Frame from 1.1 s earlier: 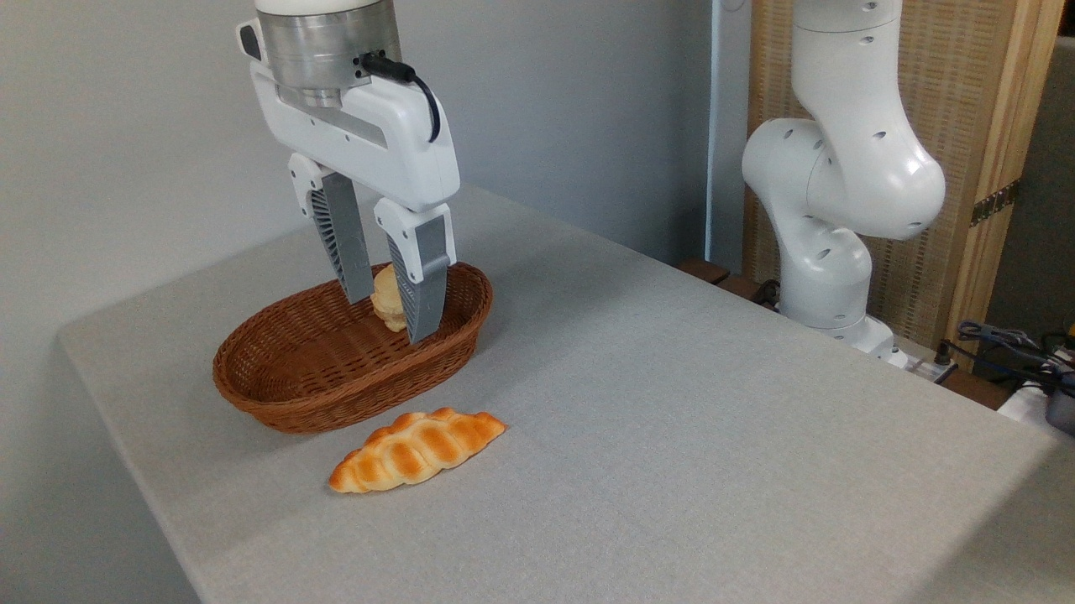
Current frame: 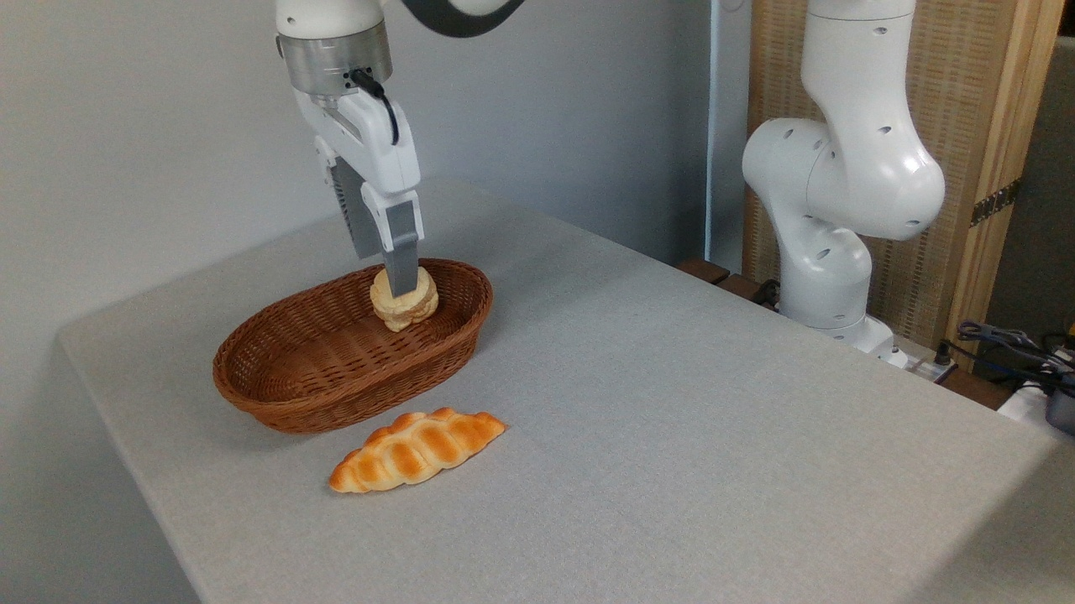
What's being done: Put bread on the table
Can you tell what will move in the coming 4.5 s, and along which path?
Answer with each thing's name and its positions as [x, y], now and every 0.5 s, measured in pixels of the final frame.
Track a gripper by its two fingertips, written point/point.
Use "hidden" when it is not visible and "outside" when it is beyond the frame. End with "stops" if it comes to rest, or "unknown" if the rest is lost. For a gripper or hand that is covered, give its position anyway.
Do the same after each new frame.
round knotted bread roll: [403, 297] [403, 297] [401, 299] [403, 300] [399, 300] [432, 304] [516, 327] [608, 470] [553, 485] [549, 487]
robot gripper: [403, 294]/[370, 255] [391, 270]/[383, 245] [403, 317]/[396, 289] [402, 312]/[396, 291] [397, 308]/[390, 291] [430, 310]/[418, 292] [512, 334]/[501, 314] [521, 342]/[480, 304] [455, 314]/[396, 272] [450, 317]/[390, 275]

